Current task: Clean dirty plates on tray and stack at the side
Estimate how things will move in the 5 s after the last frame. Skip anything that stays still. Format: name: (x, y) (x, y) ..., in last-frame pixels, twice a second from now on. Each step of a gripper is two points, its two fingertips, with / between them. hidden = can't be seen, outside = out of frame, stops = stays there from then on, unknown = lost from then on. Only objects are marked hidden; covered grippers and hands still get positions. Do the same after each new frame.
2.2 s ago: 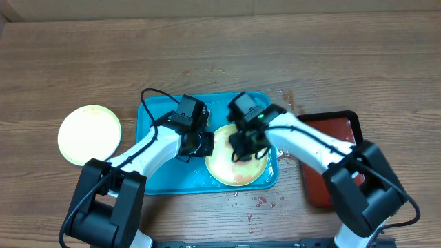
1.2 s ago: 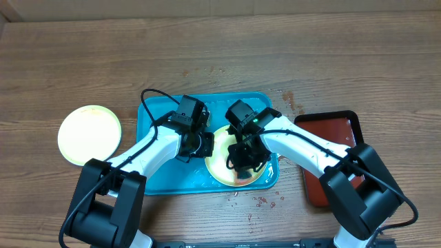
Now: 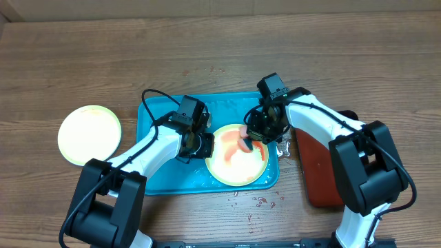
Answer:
yellow plate with red smears: (237, 155) (239, 155) (239, 155) (237, 154) (225, 148) (209, 128) (197, 112) (186, 100) (176, 96) stops
red and dark green sponge: (246, 141) (257, 145) (289, 143) (327, 150) (330, 167) (327, 163) (326, 161) stops
robot's left gripper: (207, 152)/(207, 152) (209, 152)/(209, 152) (209, 152)/(209, 152) (209, 151)/(209, 151) (195, 143)/(195, 143) (182, 120)/(182, 120) (179, 102)/(179, 102) (174, 96)/(174, 96) (164, 86)/(164, 86) stops
robot's right gripper: (253, 140)/(253, 140) (262, 147)/(262, 147) (290, 132)/(291, 132) (338, 145)/(338, 145) (335, 165)/(335, 165) (332, 160)/(333, 160) (332, 158)/(332, 158) stops

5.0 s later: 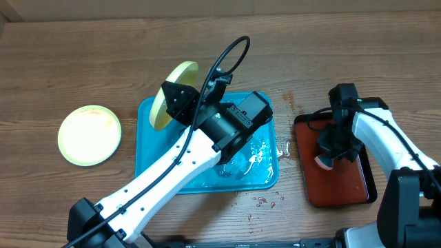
yellow plate with red smears: (174, 96) (175, 96) (177, 101) (147, 113) (96, 136) (85, 143) (86, 140) (88, 136) stops
robot's left gripper: (163, 85)/(164, 85) (164, 85)/(164, 85) (165, 94)/(165, 94) (110, 115)/(110, 114) (55, 161)/(55, 161) (68, 172)/(69, 172) (68, 171)/(69, 170) (74, 155)/(81, 144) (70, 133)/(86, 116) (76, 126)/(97, 110) (71, 121)/(104, 100)
robot's right gripper: (331, 156)/(331, 156) (331, 156)/(331, 156) (331, 156)/(331, 156) (331, 156)/(331, 156) (331, 156)/(331, 156) (331, 158)/(331, 158) (331, 159)/(331, 159) (331, 160)/(332, 160) (332, 161)/(332, 161) (325, 155)/(341, 163) (326, 148)/(346, 158)

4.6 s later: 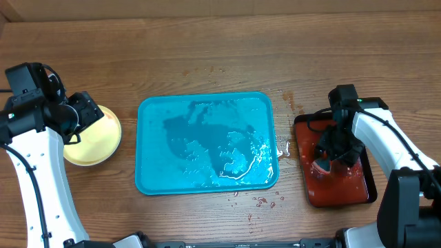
robot's left gripper: (77, 126)/(99, 110) (67, 114)/(104, 95) (55, 105)/(115, 110) (42, 158)/(111, 164) (63, 182)/(124, 188) (65, 185)/(125, 191) stops
robot's right gripper: (324, 154)/(343, 163) (328, 137)/(348, 147) (348, 86)/(377, 92) (357, 92)/(406, 96) (356, 92)/(405, 96) (355, 94)/(404, 98) (355, 95)/(404, 98) (361, 92)/(409, 98) (352, 119)/(383, 122) (346, 129)/(371, 130) (331, 134)/(355, 140)

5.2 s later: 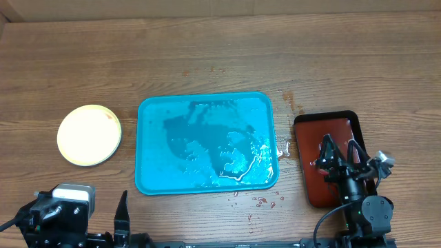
robot's left gripper: (65, 185)/(125, 192) (65, 185)/(125, 192) (64, 185)/(125, 191) (90, 96)/(144, 112) (141, 130)/(181, 150) (149, 137)/(185, 155) (155, 143)/(188, 160) stops

